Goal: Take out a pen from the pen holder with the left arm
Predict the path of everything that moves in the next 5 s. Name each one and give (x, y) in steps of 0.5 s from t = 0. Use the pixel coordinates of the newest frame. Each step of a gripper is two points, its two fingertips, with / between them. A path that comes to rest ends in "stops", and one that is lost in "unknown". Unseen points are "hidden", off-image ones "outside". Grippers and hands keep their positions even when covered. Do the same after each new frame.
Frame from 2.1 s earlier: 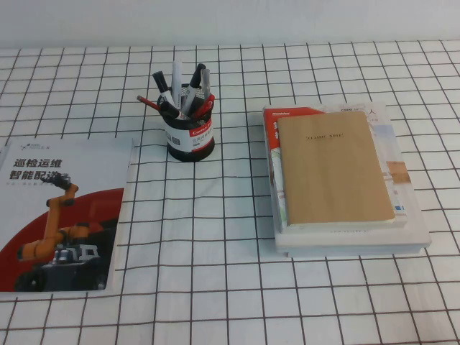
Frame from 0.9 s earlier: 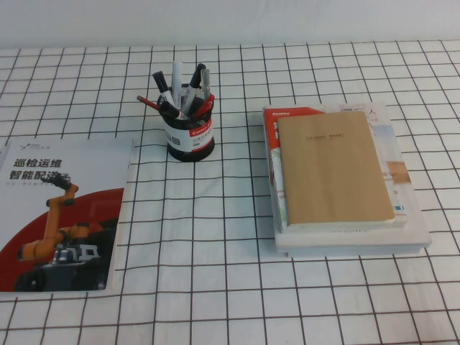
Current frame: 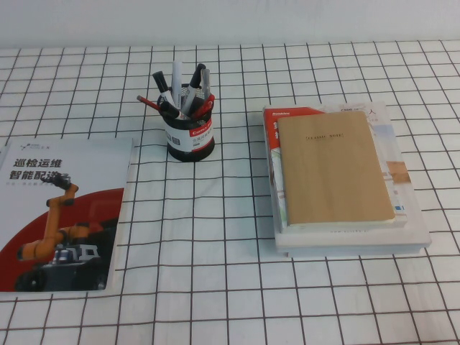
robot's left gripper: outside outside outside outside outside outside outside outside outside (63, 211)/(63, 211) (125, 159)/(125, 159)

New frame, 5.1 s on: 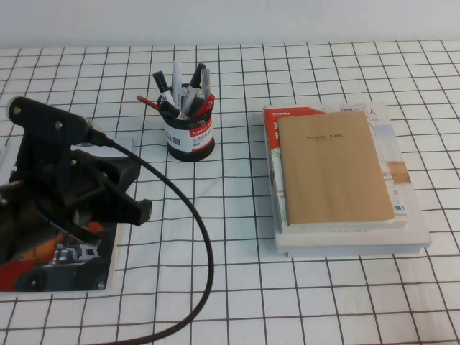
robot's left gripper: (132, 165)/(132, 165) (134, 169)/(134, 169) (122, 182)/(122, 182) (148, 152)/(155, 154) (144, 123)/(179, 129) (146, 126)/(180, 131) (151, 116)/(184, 119) (157, 104)/(190, 107) (159, 105)/(180, 106) (163, 106)/(176, 106) (153, 101)/(173, 100)

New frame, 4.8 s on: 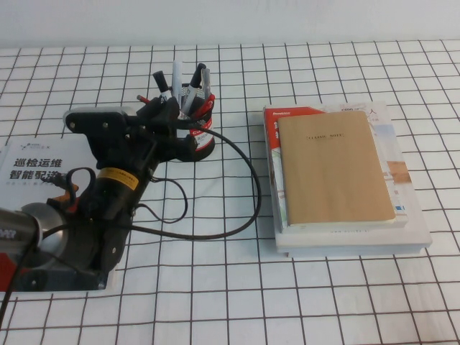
white marker with black cap: (183, 122) (183, 121) (182, 121) (181, 120) (180, 120) (179, 119) (179, 119) (178, 119) (178, 119) (181, 119) (180, 108)
robot's left gripper: (160, 104)/(172, 104) (151, 100)/(179, 99) (155, 104)/(183, 103) (149, 98)/(176, 96) (136, 97)/(163, 92) (144, 108)/(169, 102) (139, 105)/(164, 96) (146, 113)/(165, 105) (152, 105)/(164, 100) (161, 104)/(167, 101) (162, 84)/(169, 81)

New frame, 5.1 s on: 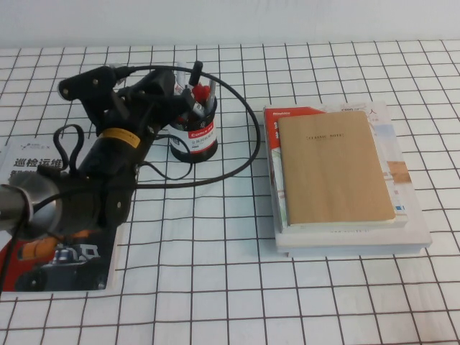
white marker with black cap: (180, 105) (171, 90) (175, 119) (164, 193) (149, 201) (143, 209) (142, 210) (137, 211) stops
robot's left gripper: (160, 76)/(168, 74) (148, 41)/(157, 41) (169, 68)/(178, 69) (172, 150)/(180, 152) (156, 162)/(163, 164) (152, 172)/(159, 174) (147, 167)/(166, 171) (126, 153)/(129, 154) (42, 196)/(42, 196) (8, 262)/(8, 262) outside

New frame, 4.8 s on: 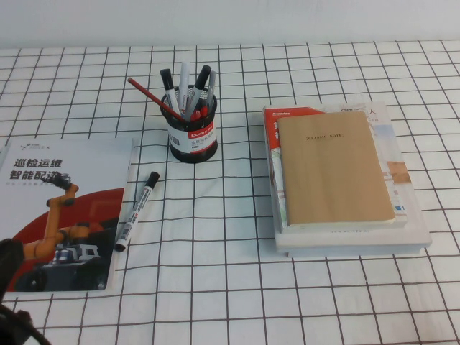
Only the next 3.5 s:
robot's left gripper: (13, 250)/(13, 250) outside outside outside stops

